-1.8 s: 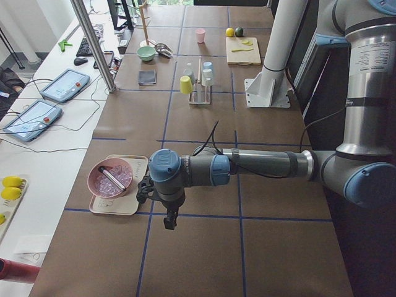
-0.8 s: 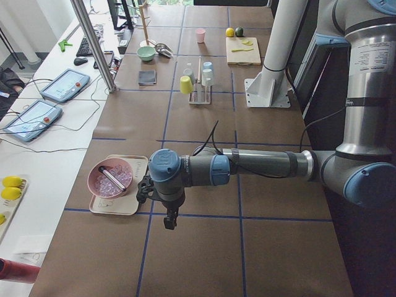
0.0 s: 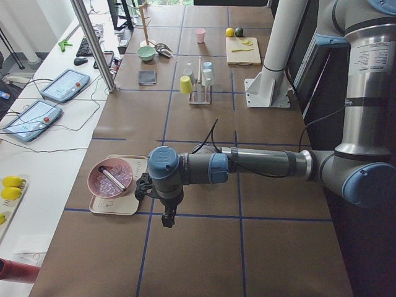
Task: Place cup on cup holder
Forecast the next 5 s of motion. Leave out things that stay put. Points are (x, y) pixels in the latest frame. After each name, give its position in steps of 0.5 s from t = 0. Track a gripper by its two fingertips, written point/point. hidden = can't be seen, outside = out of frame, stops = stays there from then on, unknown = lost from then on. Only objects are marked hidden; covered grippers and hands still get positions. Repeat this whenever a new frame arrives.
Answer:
robot's left gripper: (172, 223)/(179, 200) (161, 208)/(168, 186) (152, 177)/(162, 159) (154, 153)/(165, 138) (162, 151)/(174, 138) (172, 153)/(183, 140) (178, 160)/(187, 147) (177, 168)/(187, 156) (182, 168)/(191, 155) (183, 170)/(192, 157) (188, 171)/(197, 158)
robot's right gripper: (199, 1)/outside (197, 1)/outside outside (192, 7)/(188, 2) (192, 14)/(187, 9) (190, 20)/(185, 16) (186, 25)/(180, 19) (192, 27)/(185, 20) (199, 33)/(192, 27) (201, 38)/(193, 33) (202, 38)/(194, 33)

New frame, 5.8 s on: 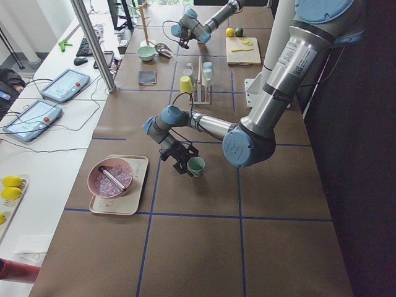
green cup: (196, 166) (196, 168) (196, 169) (184, 151) (172, 133) (164, 115) (161, 99) (169, 80) (181, 60) (195, 48) (201, 51)
robot's left gripper: (194, 176)/(202, 163) (195, 178)/(203, 165) (196, 177)/(202, 167) (187, 168)/(194, 159) (172, 143)/(181, 135) (158, 121)/(168, 115) (155, 98)/(166, 96) (158, 77)/(170, 75) (172, 57)/(184, 58) (190, 48)/(201, 49) (200, 56)/(210, 55)
robot's right gripper: (203, 40)/(194, 35) (203, 39)/(195, 35) (203, 38)/(195, 34) (204, 37)/(195, 33) (205, 36)/(196, 32) (205, 35)/(197, 32) (206, 35)/(197, 32) (206, 35)/(199, 33) (199, 38)/(192, 36) (188, 43)/(181, 42) (184, 46)/(176, 45)

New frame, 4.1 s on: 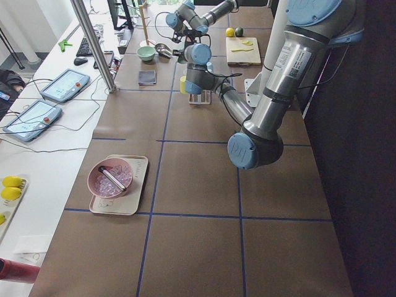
green cup: (183, 56) (197, 46) (202, 53) (204, 62) (206, 67) (206, 71) (206, 74) (206, 79) (207, 84) (208, 88) hidden
pink cup: hidden (180, 42) (179, 42) (179, 43) (180, 45) (183, 49) (187, 54) (189, 57) (190, 59) (191, 60) (190, 62)
robot's left gripper: (176, 55)/(187, 56) (192, 48)/(203, 49) (200, 59)/(210, 58) (200, 66)/(210, 65) (200, 71)/(209, 69) (201, 73)/(211, 71) (201, 77)/(210, 75) (199, 78)/(211, 75) (199, 78)/(211, 74) (193, 72)/(206, 68) (183, 65)/(196, 62)
robot's right gripper: (196, 39)/(189, 36) (187, 44)/(180, 42) (183, 46)/(176, 45) (183, 45)/(174, 44) (191, 50)/(182, 49) (194, 56)/(184, 53) (194, 59)/(185, 57) (193, 61)/(184, 58) (195, 63)/(186, 61) stops

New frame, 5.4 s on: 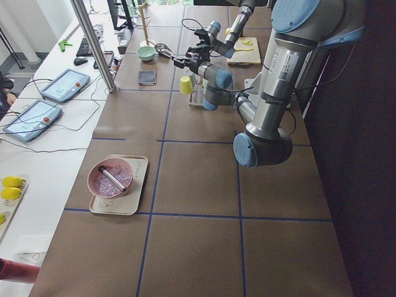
robot's left gripper: (173, 59)/(186, 56) (159, 57)/(172, 54) (144, 78)/(158, 73) (147, 100)/(160, 90) (153, 139)/(161, 124) (167, 176)/(172, 159) (175, 202)/(177, 181) (180, 221)/(181, 198) (178, 221)/(179, 198) (179, 217)/(180, 195) (179, 222)/(182, 199)
robot's right gripper: (196, 65)/(187, 62) (198, 64)/(186, 61) (191, 56)/(180, 54) (188, 46)/(179, 44) (182, 24)/(179, 21) (188, 5)/(191, 3) outside outside outside outside outside

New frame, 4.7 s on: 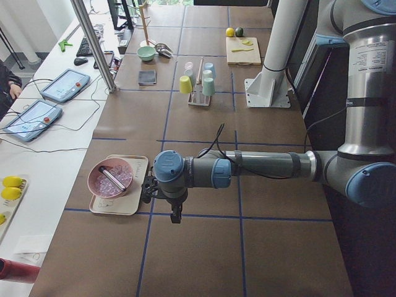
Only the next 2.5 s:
robot's right gripper: outside (201, 1)/outside (201, 3)/outside (201, 3)/outside (197, 3)/outside (198, 4)/outside

